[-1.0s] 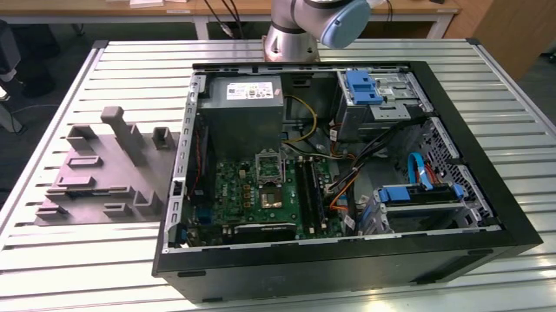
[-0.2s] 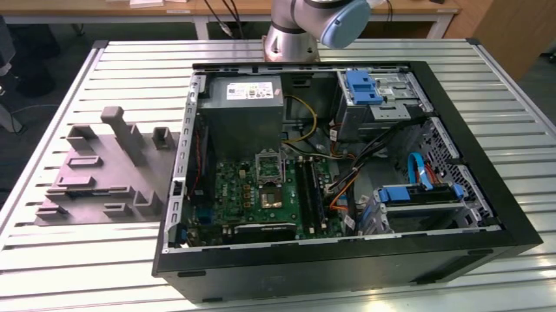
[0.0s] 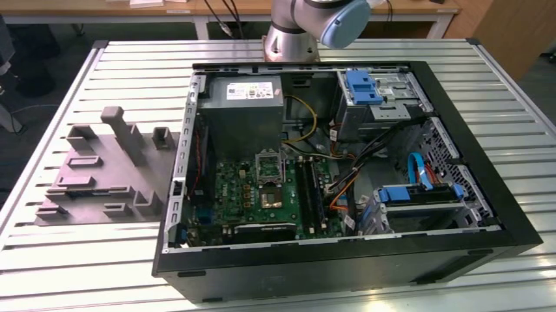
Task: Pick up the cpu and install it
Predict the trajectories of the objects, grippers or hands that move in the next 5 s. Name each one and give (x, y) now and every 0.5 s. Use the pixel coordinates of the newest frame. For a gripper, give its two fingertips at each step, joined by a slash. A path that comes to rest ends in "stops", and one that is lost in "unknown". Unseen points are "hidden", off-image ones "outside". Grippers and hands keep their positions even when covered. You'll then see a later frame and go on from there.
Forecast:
gripper: (13, 97)/outside (13, 97)/outside (14, 97)/outside (15, 97)/outside (16, 97)/outside (17, 97)/outside (18, 96)/outside (20, 96)/outside (21, 96)/outside (22, 96)/outside (25, 96)/outside

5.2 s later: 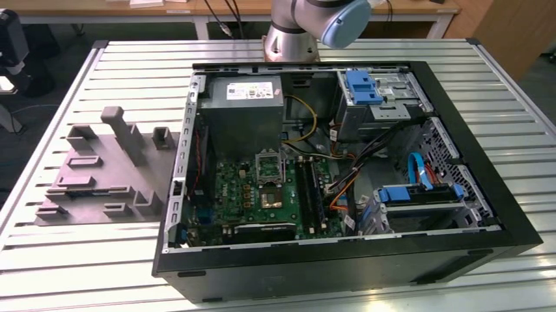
gripper: (26, 96)/outside (26, 96)/outside (27, 96)/outside (28, 96)/outside (29, 96)/(1, 96) (32, 96)/(4, 96) (36, 95)/(8, 96) (39, 95)/(10, 96) stops

